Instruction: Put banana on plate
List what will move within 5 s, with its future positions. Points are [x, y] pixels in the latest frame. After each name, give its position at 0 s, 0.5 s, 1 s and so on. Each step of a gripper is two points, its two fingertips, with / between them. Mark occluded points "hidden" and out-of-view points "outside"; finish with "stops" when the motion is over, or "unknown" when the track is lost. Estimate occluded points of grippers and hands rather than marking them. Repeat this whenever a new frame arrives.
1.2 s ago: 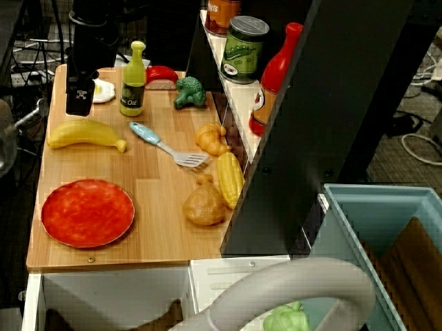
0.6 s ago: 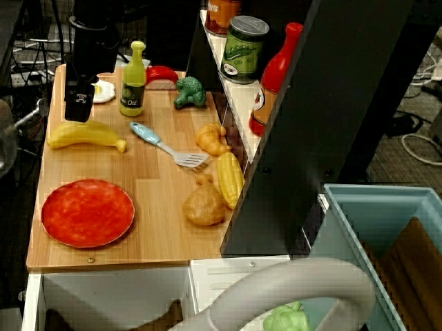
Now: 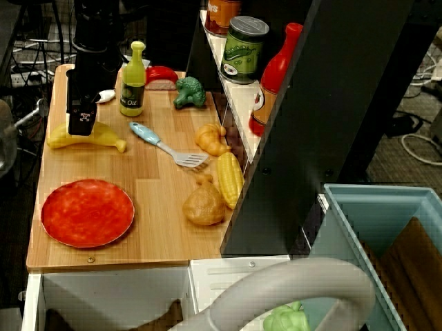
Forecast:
yellow banana: [86, 134] [85, 132] [87, 128] [91, 115] [96, 102] [77, 111] [43, 133] [33, 162] [56, 163] [59, 178] [63, 199]
black robot gripper: [80, 134]/[90, 100] [81, 146]/[89, 115] [80, 144]/[86, 121] [84, 131]/[90, 109] [88, 118]/[94, 96] [68, 127]/[76, 104] [32, 152]/[43, 127] [22, 183]/[33, 155] [46, 183]/[55, 155] [48, 197]/[58, 170] [54, 218]/[62, 190]

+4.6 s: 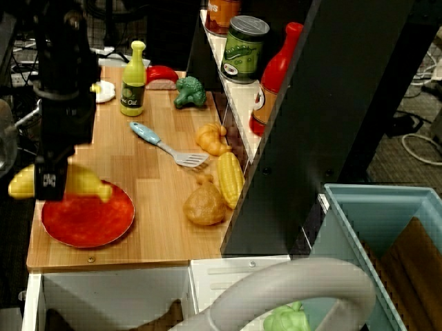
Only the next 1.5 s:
yellow banana: [59, 181] [64, 203] stops
black robot gripper: [49, 199]/[58, 172] [55, 223]/[63, 195] [59, 229]/[67, 196] [61, 230]/[68, 194]

